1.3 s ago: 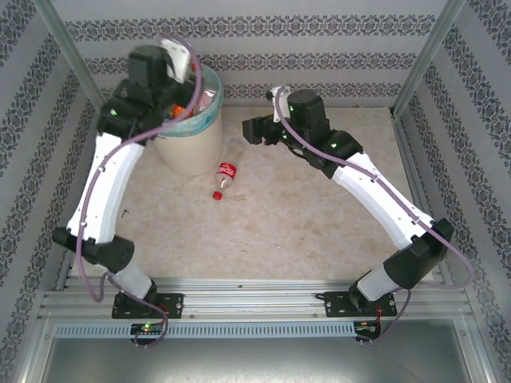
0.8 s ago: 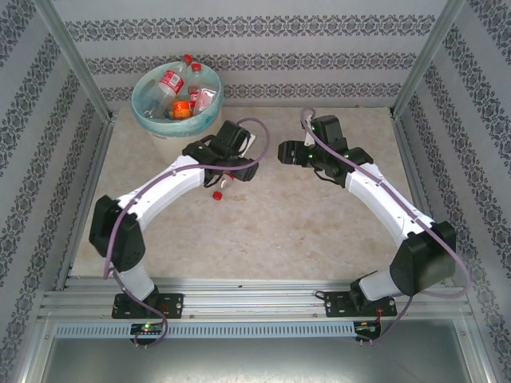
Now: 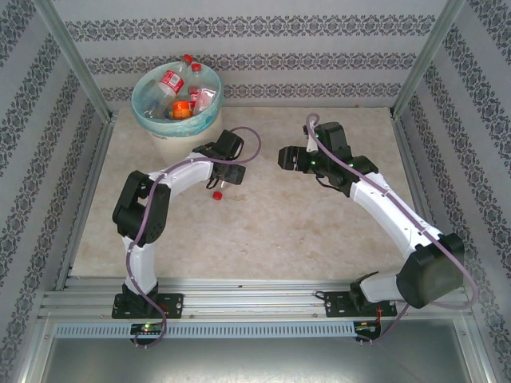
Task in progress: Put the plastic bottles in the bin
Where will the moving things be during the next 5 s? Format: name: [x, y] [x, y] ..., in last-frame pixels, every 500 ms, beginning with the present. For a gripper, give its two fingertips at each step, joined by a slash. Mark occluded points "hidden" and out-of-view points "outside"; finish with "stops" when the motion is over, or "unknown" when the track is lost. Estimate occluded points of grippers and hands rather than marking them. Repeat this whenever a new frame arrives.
clear cola bottle with red label: [228, 166] [231, 167] [235, 165] [245, 142] [218, 93] [197, 65] [186, 71] [180, 78] [183, 87] [186, 97] [185, 98]
robot's left gripper: [218, 170]/[237, 175] [219, 179]/[234, 183] [224, 178]/[238, 183] [241, 164]/[254, 170] [233, 116]/[248, 124] [174, 86]/[191, 90] [171, 91]/[187, 95] [171, 100]/[187, 104] [162, 98]/[186, 104] [163, 69]/[183, 73] [175, 98]/[188, 100]
robot's right gripper: [282, 156]/[302, 158] [282, 156]/[302, 158] [284, 152]/[305, 154] [279, 149]/[301, 144] [271, 138]/[292, 128] [263, 141]/[283, 129] [266, 142]/[287, 131] [264, 142]/[286, 131] [259, 144]/[280, 133] [256, 141]/[277, 130] [256, 142]/[276, 131]

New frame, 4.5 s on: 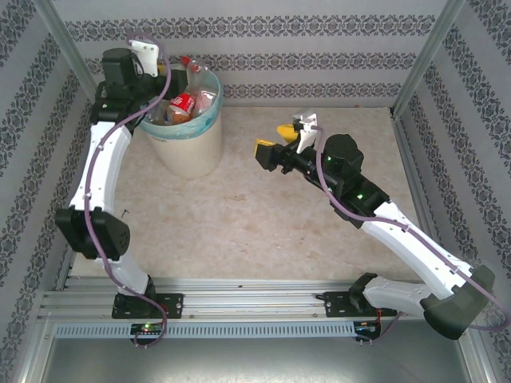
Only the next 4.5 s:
robot's left gripper: [163, 70]/[184, 74] [175, 98]/[188, 100] [171, 105]/[184, 107] [151, 84]/[172, 86] [135, 147]/[156, 148] [135, 187]/[153, 184] [141, 189]/[159, 187] [157, 184]/[176, 185] [148, 177]/[176, 177] [146, 177]/[174, 176]
robot's right gripper: [256, 141]/[277, 130] [256, 142]/[276, 131] [252, 144]/[272, 133] [264, 140]/[287, 131] [312, 143]/[341, 138] [343, 163]/[370, 168] [341, 176]/[367, 178] [335, 178]/[359, 178] stops

